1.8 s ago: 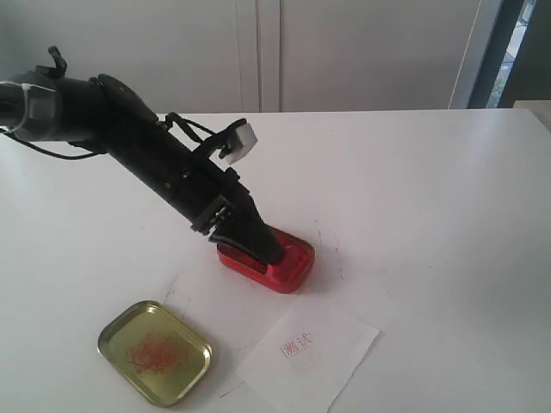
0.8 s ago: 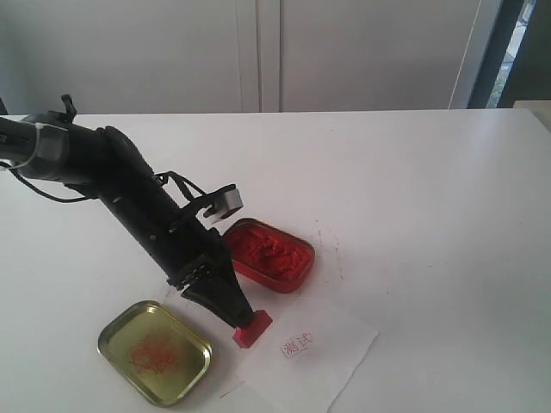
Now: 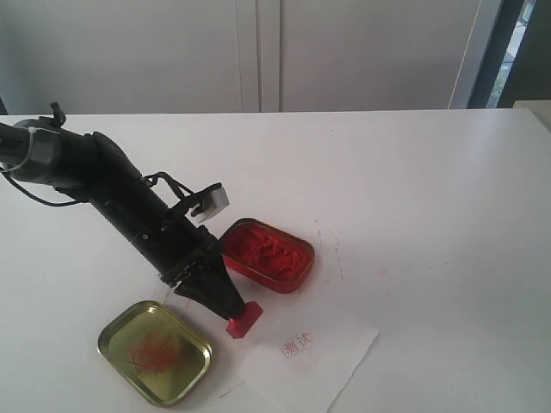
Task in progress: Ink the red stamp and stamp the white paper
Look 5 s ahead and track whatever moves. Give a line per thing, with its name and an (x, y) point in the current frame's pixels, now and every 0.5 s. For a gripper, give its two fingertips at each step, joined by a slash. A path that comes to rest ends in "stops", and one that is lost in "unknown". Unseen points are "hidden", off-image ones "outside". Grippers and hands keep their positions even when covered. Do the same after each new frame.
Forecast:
red stamp: (241, 317) (240, 318) (232, 311) stops
robot's left gripper: (234, 319)/(241, 317) (228, 318)/(248, 312) (203, 312)/(226, 305) (190, 304)/(213, 295) (199, 302)/(202, 301) (199, 302)/(201, 302) (198, 272)/(200, 271) (149, 263)/(151, 263) (113, 248)/(116, 248) (87, 251)/(90, 251) (56, 261)/(60, 261)

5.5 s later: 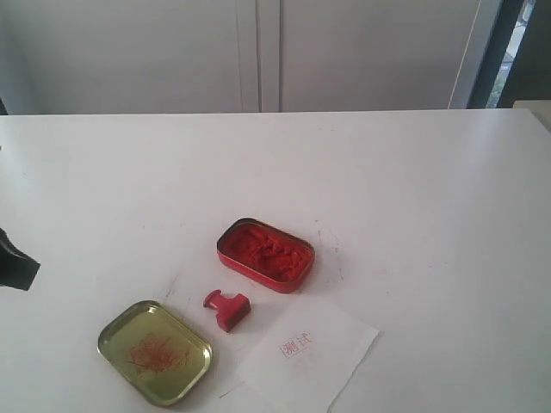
robot's left gripper: (25, 272)/(29, 272) (24, 264)/(27, 264) (17, 256)/(21, 256) outside outside outside outside outside outside stops

